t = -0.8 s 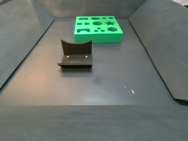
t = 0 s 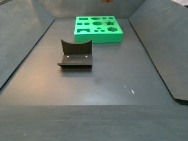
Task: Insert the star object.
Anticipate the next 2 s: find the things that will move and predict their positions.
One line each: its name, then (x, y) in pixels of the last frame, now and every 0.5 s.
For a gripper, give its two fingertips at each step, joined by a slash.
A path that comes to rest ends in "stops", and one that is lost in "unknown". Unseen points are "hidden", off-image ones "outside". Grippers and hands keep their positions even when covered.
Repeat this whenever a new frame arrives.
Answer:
brown star-shaped peg: (108, 0) (110, 5) (111, 9) (114, 13) (113, 13)
robot gripper: outside (109, 4)/(117, 5) (109, 6)/(117, 8) (112, 9)/(120, 11) (111, 9)/(119, 11)

